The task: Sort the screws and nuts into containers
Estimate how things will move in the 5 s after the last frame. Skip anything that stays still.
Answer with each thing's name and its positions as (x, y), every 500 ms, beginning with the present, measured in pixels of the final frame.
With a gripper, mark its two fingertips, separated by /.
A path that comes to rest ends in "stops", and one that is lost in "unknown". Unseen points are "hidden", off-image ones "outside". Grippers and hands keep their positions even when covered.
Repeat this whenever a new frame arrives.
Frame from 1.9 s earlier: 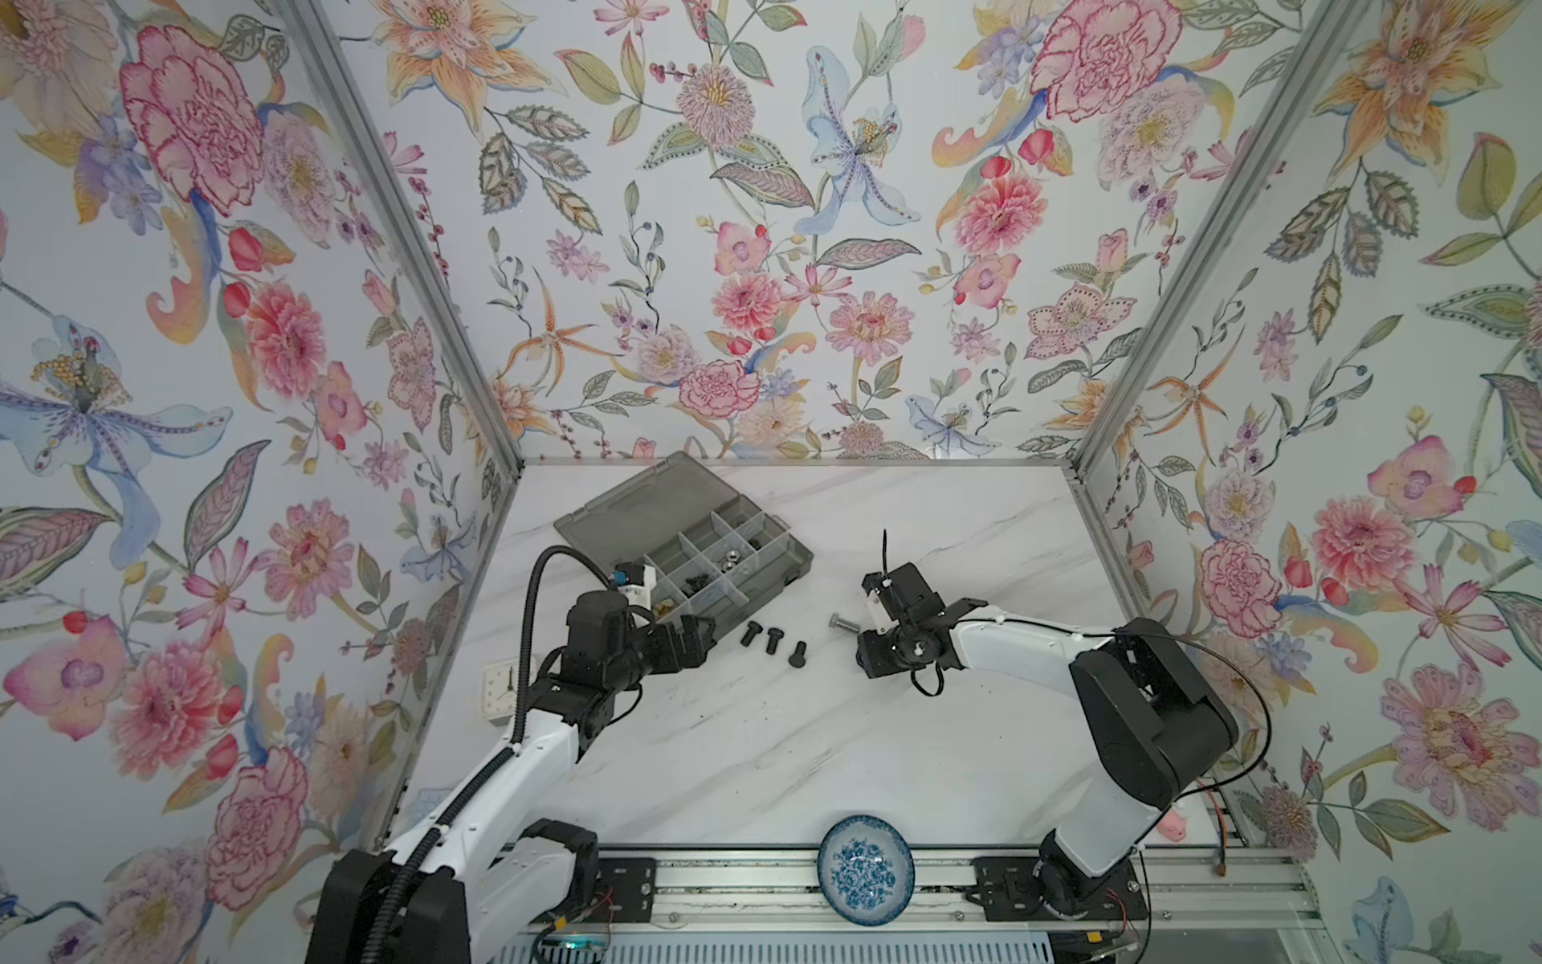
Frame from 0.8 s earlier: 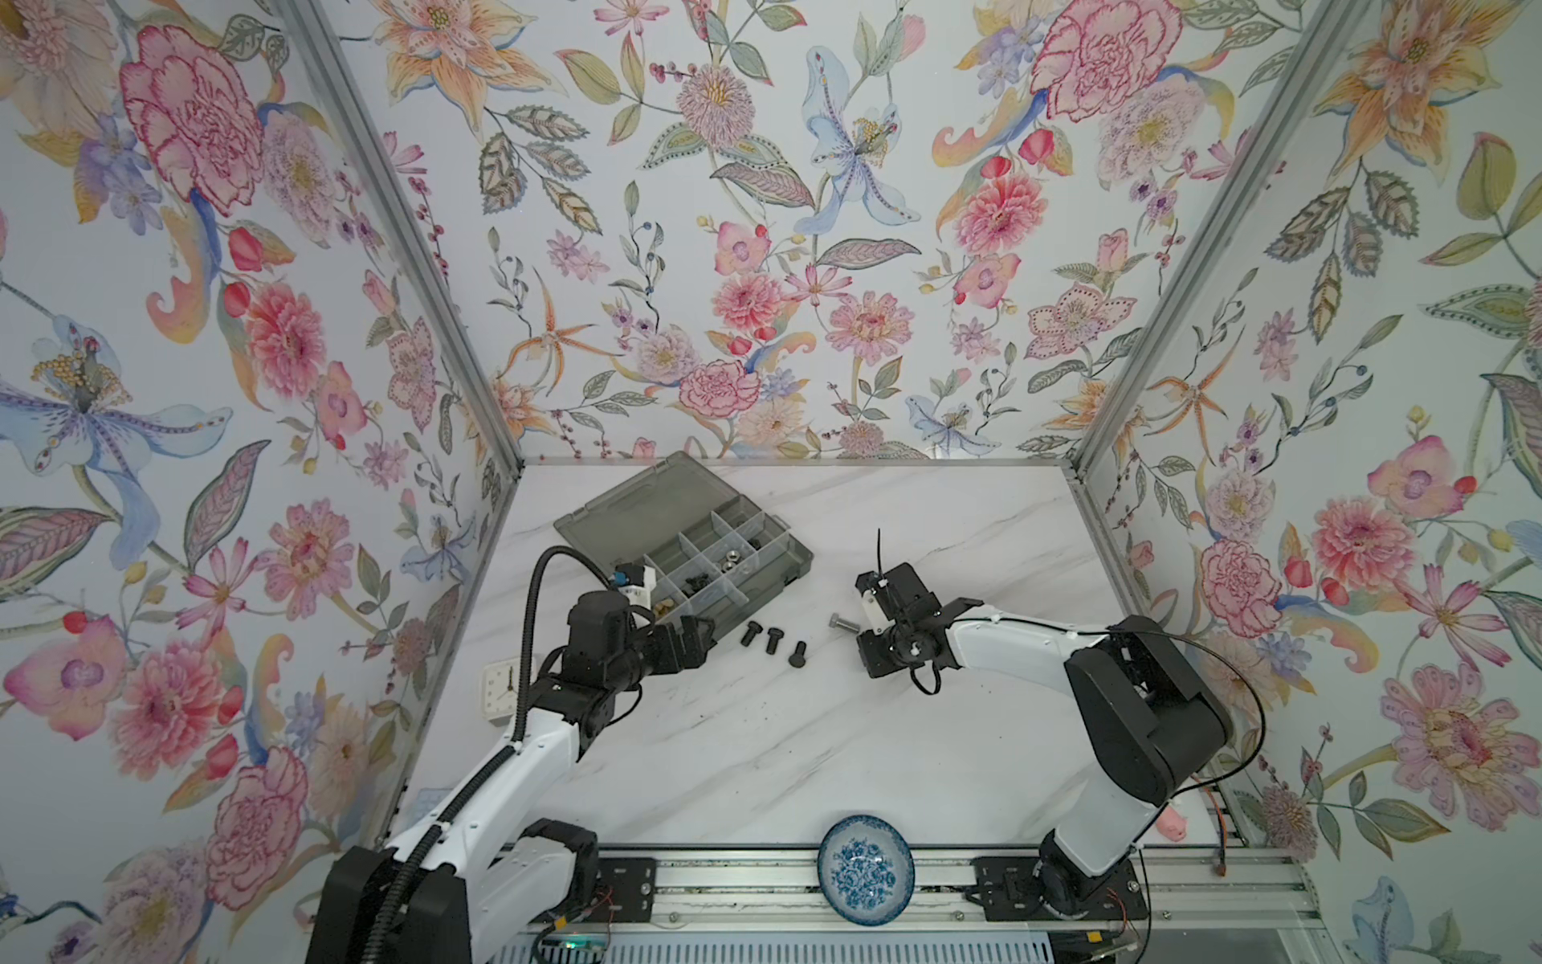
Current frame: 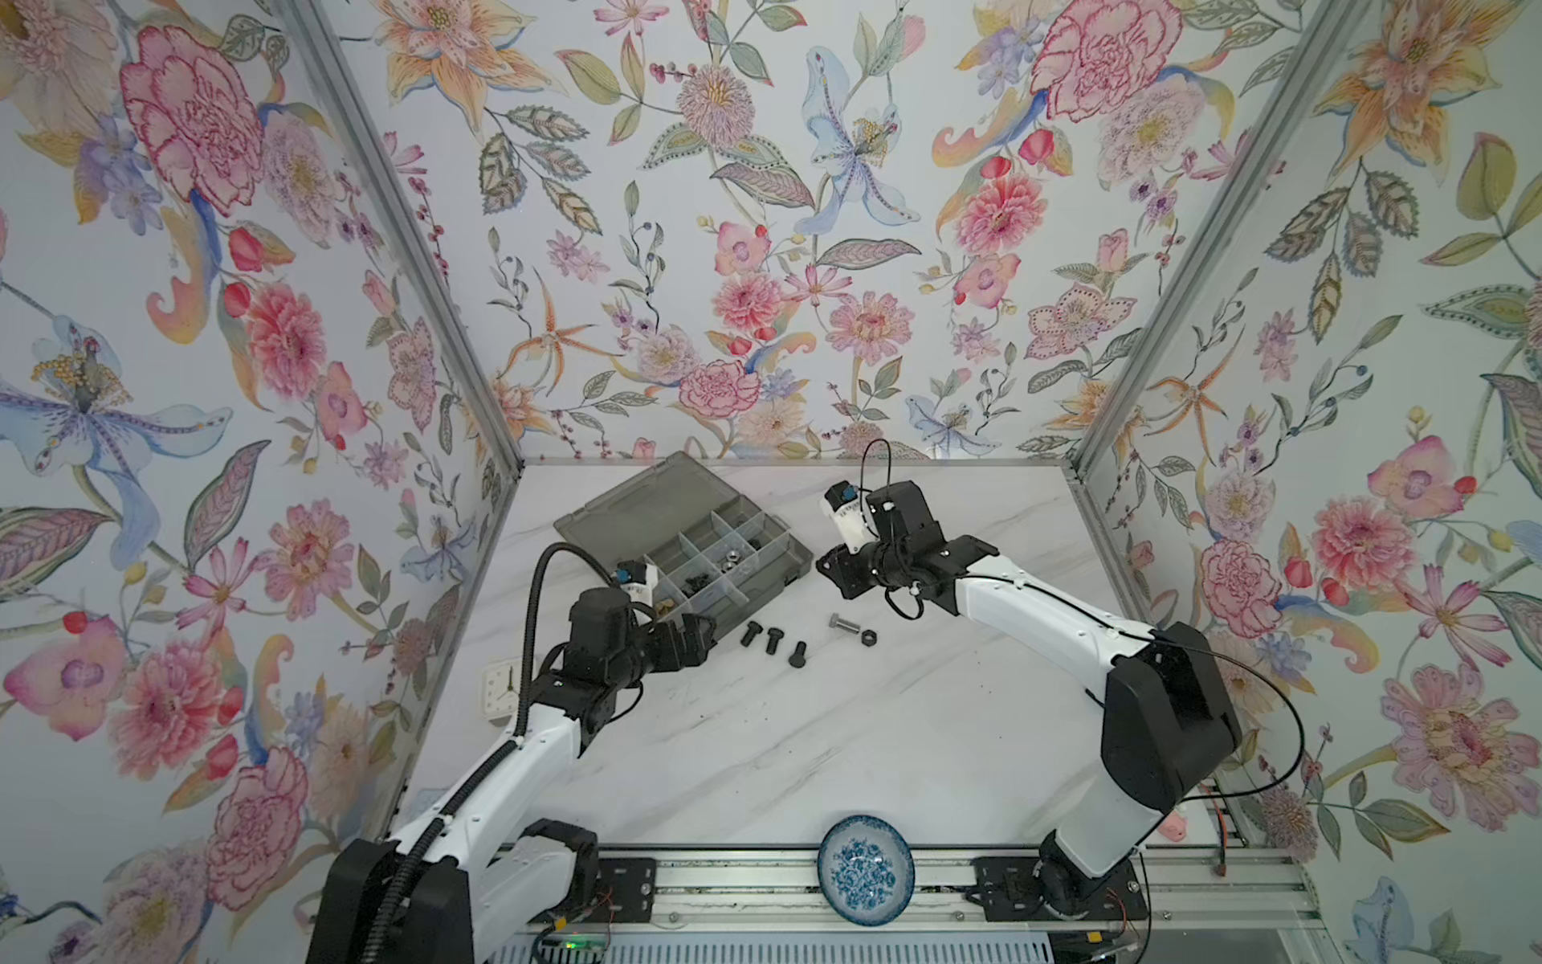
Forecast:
robot's right gripper: (820, 566)/(830, 561) (785, 511)/(794, 507) (765, 519)/(774, 516) (754, 521)/(767, 518) (758, 533)/(773, 529) (795, 549)/(817, 540) (845, 630)/(872, 617) (860, 643)/(887, 632) (857, 650)/(881, 641) stops

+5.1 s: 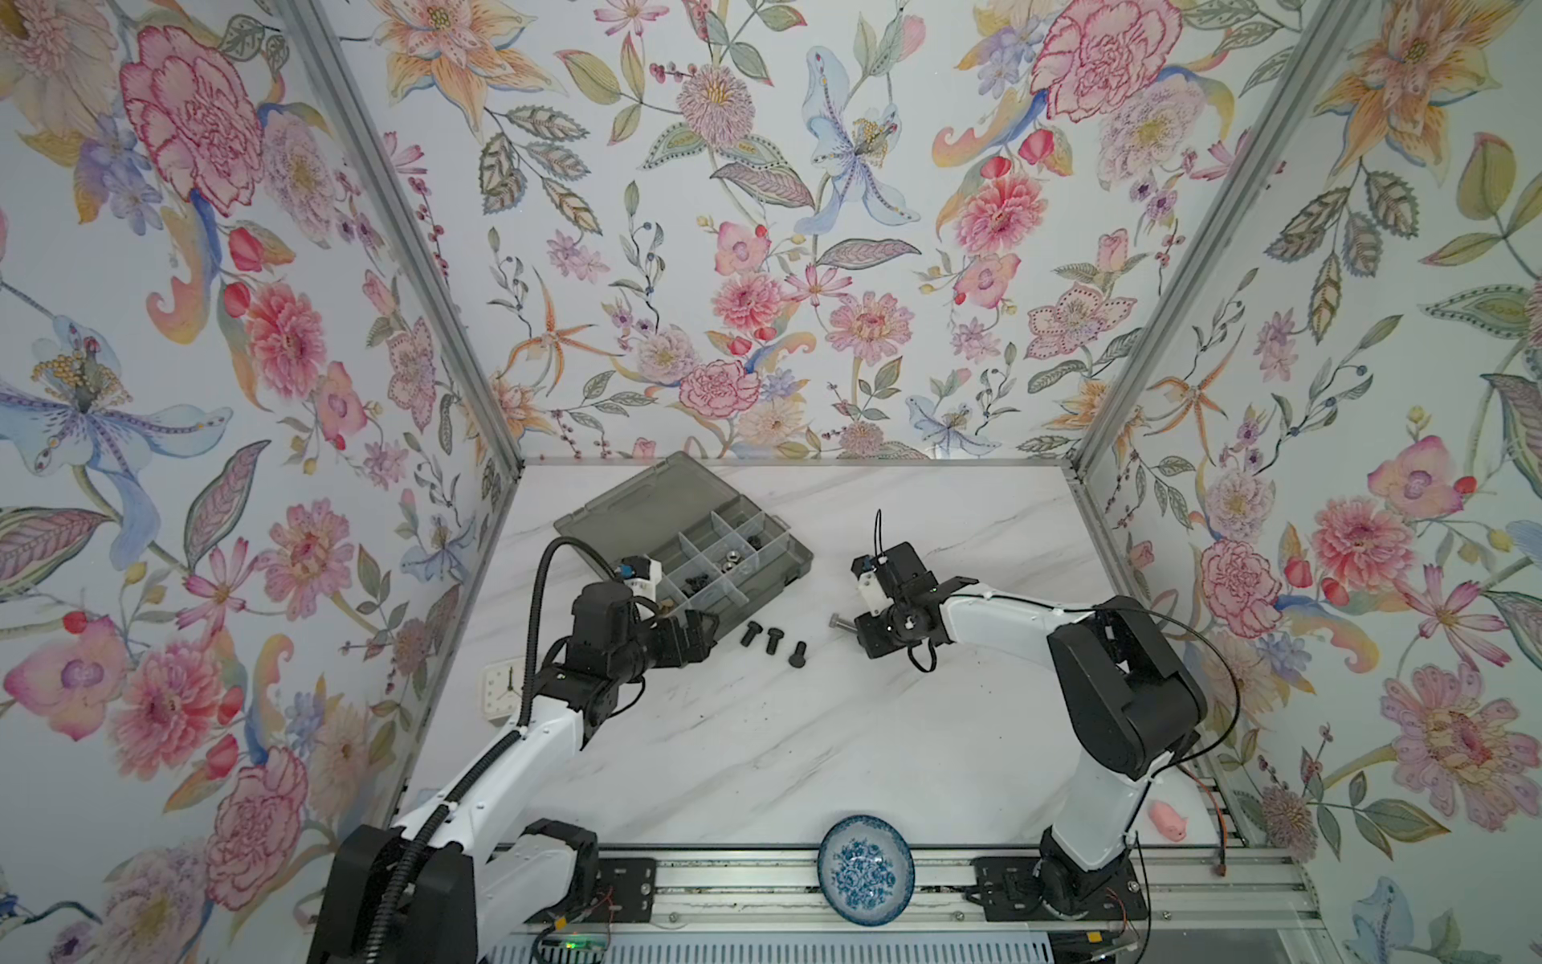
robot's left gripper: (666, 623)/(717, 619) (666, 623)/(717, 619) (668, 620)/(718, 616) (671, 617)/(720, 613) (672, 617)/(721, 614) (672, 618)/(720, 614) (684, 627)/(735, 625) (720, 650)/(776, 655) (772, 648)/(822, 658) (787, 657)/(828, 667) (789, 655)/(822, 664)
robot's right gripper: (861, 640)/(871, 636) (859, 607)/(869, 603) (813, 527)/(823, 523) (762, 513)/(771, 508) (753, 526)/(763, 521) (751, 526)/(766, 520) (771, 531)/(788, 523) (821, 565)/(841, 555) (853, 581)/(875, 575) (868, 580)/(890, 575) (870, 579)/(893, 575)

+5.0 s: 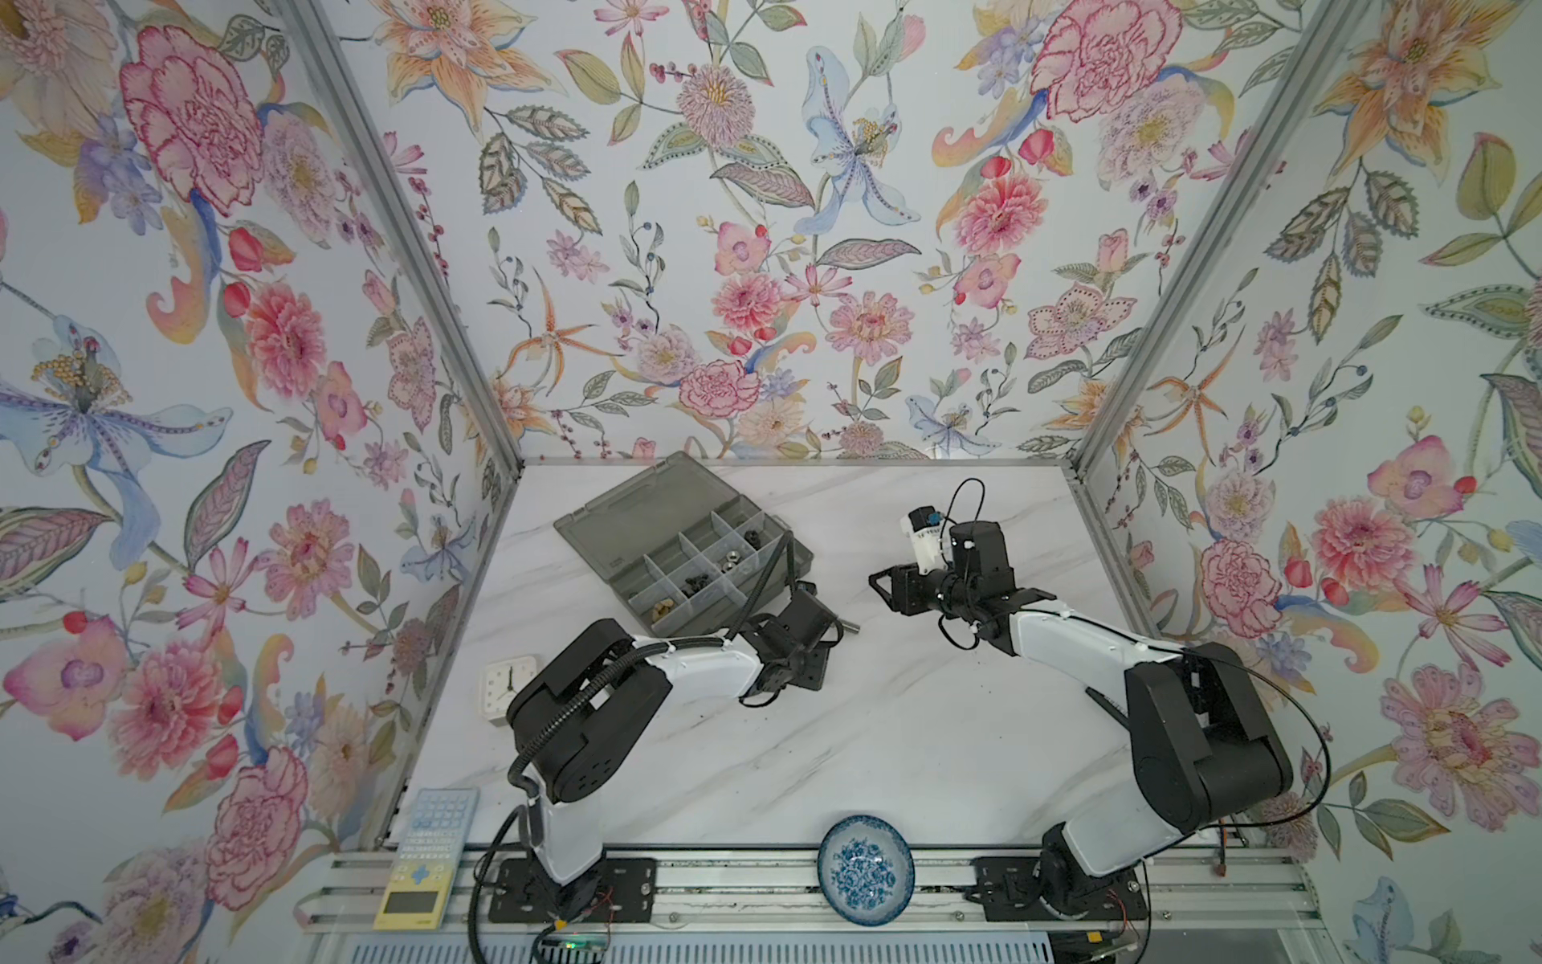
robot's left gripper: (789, 655)/(821, 664) (795, 658)/(815, 663) (795, 656)/(810, 660) (734, 590)/(750, 593) (694, 621)/(709, 624) (678, 623)/(694, 625) (666, 625)/(700, 629) (685, 603)/(722, 606) (734, 634)/(767, 639) stops

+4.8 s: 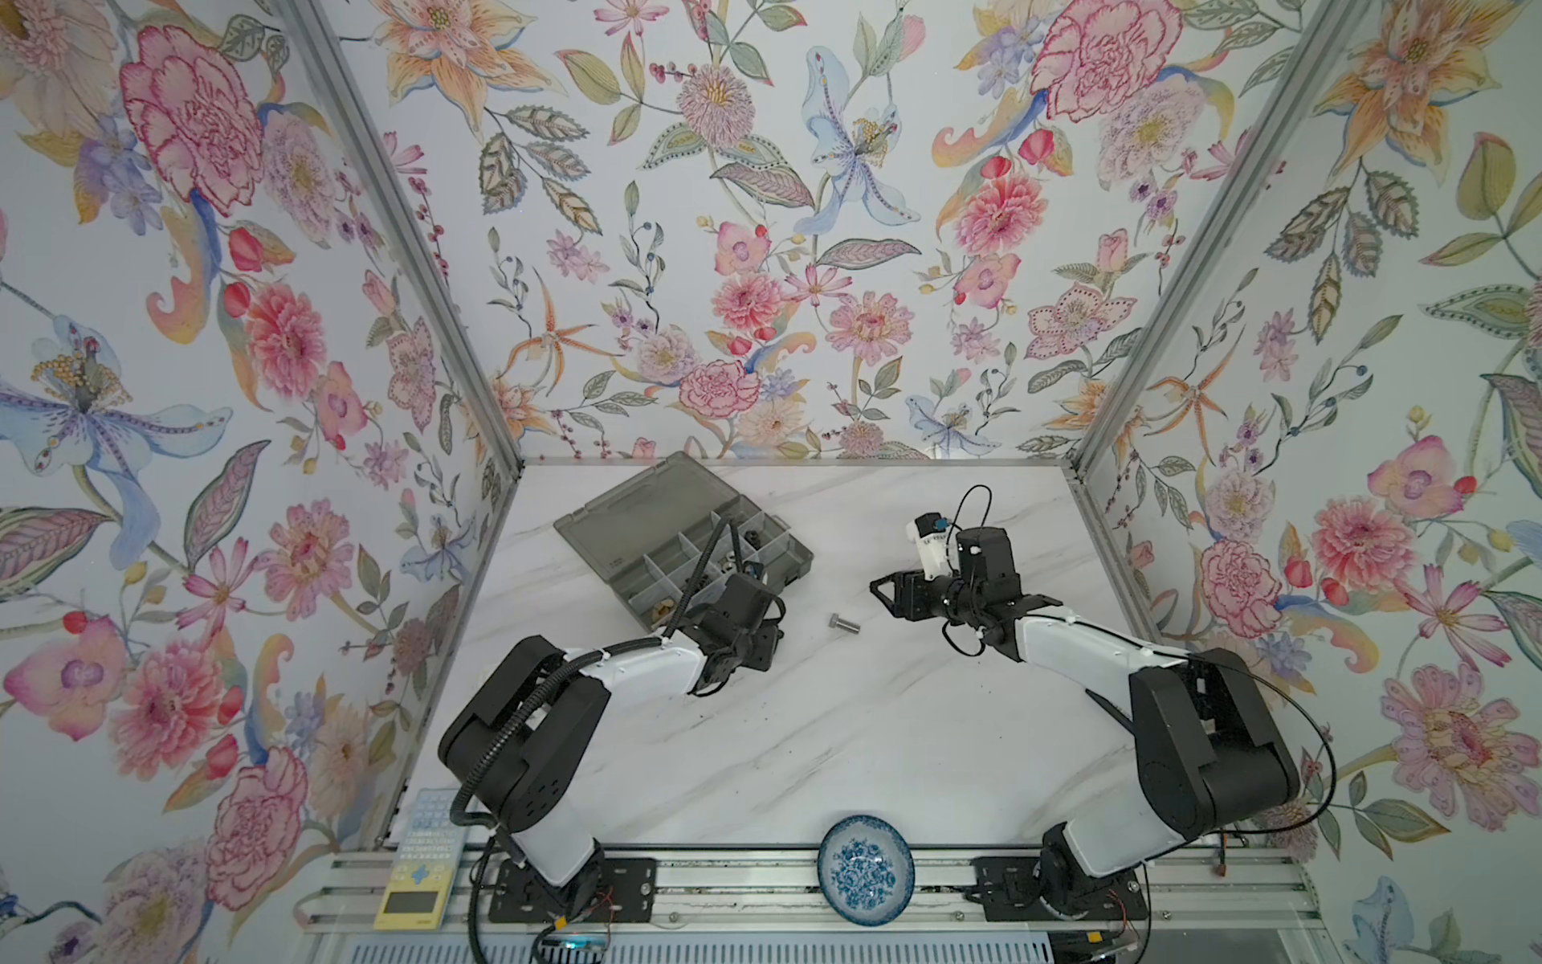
robot's left gripper: (742, 631)/(772, 639) (739, 639)/(768, 647) (738, 639)/(766, 647) (743, 633)/(765, 640) (752, 634)/(758, 636) (755, 629)/(763, 631) (713, 598)/(721, 600) (689, 610)/(697, 612) (685, 616)/(698, 620) (681, 610)/(708, 617) (744, 612)/(776, 623)

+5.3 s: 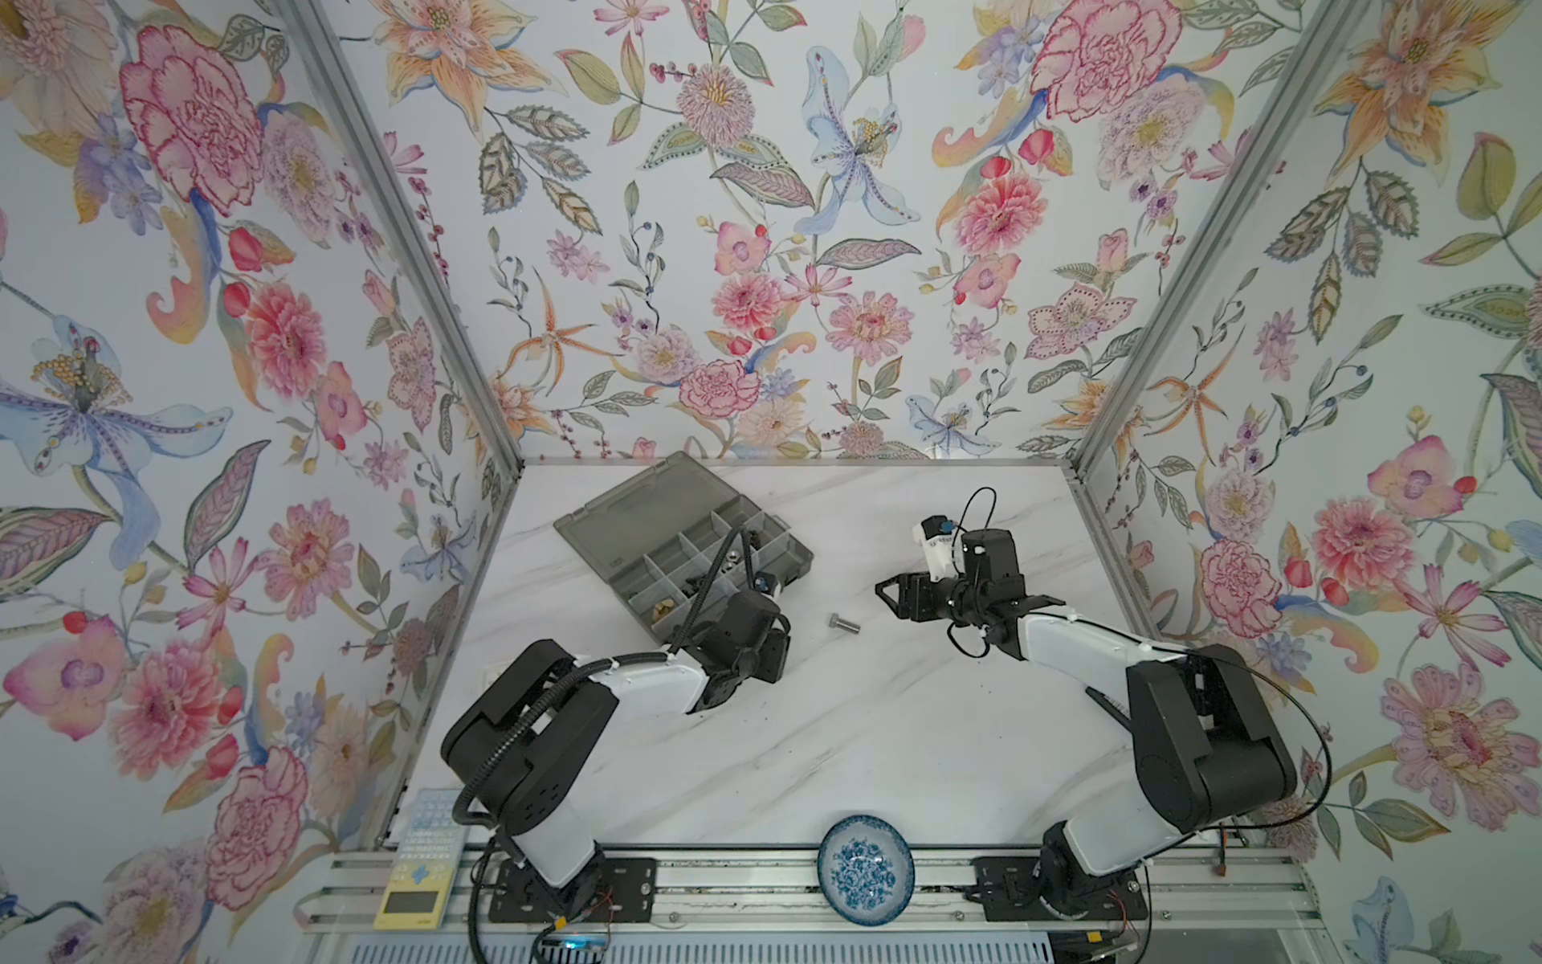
robot's left gripper: (755, 635)/(787, 645) (765, 641)/(789, 648) (771, 642)/(781, 645) (767, 626)/(775, 628) (719, 597)/(728, 599) (706, 604)/(714, 606) (704, 603)/(712, 605) (692, 596)/(724, 605) (689, 587)/(736, 597) (691, 593)/(750, 601) (682, 606)/(740, 611)
robot's right gripper: (877, 589)/(904, 586) (879, 590)/(906, 588) (879, 591)/(906, 589) (882, 592)/(909, 590) (881, 593)/(908, 591) (881, 593)/(908, 591) (881, 595)/(909, 592) (880, 596)/(910, 594) (875, 605)/(906, 601) (838, 616)/(871, 602) (827, 633)/(859, 614)

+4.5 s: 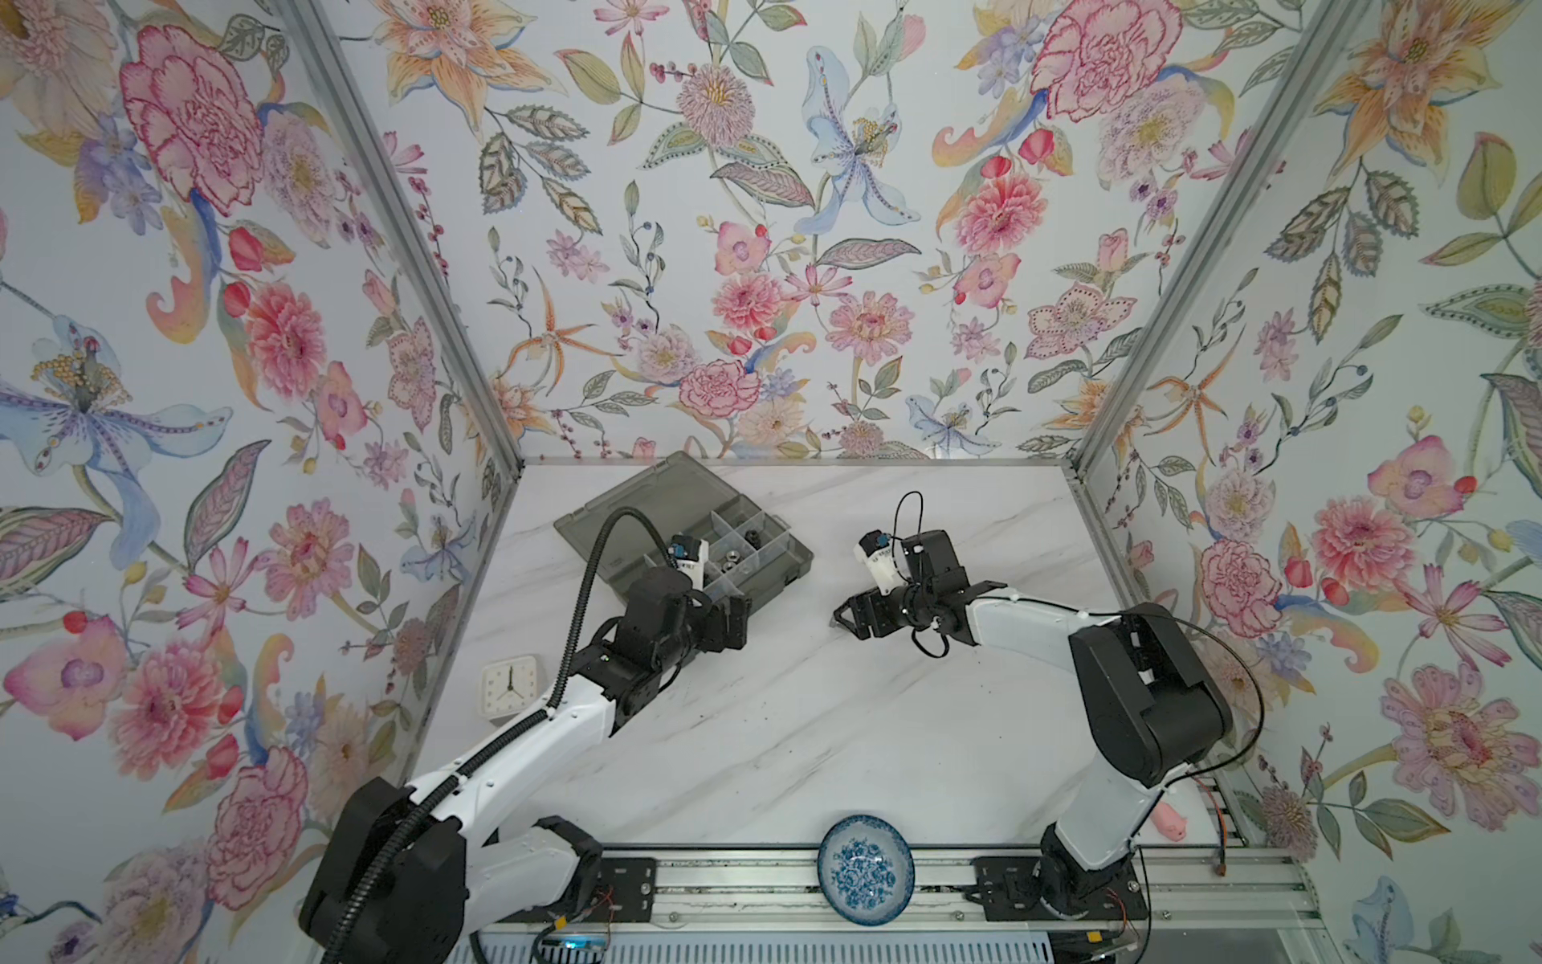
silver bolt: (843, 624) (843, 624) (843, 624) (843, 624) (838, 623) (829, 611) (808, 571) (788, 555) (777, 549) (769, 547) hidden
robot's right gripper: (836, 616)/(869, 601) (827, 635)/(859, 616) (828, 640)/(853, 623) (832, 639)/(849, 627) (836, 635)/(841, 631) (827, 622)/(832, 620) (807, 564)/(812, 564) (782, 566)/(786, 567) (772, 558)/(775, 560) stops

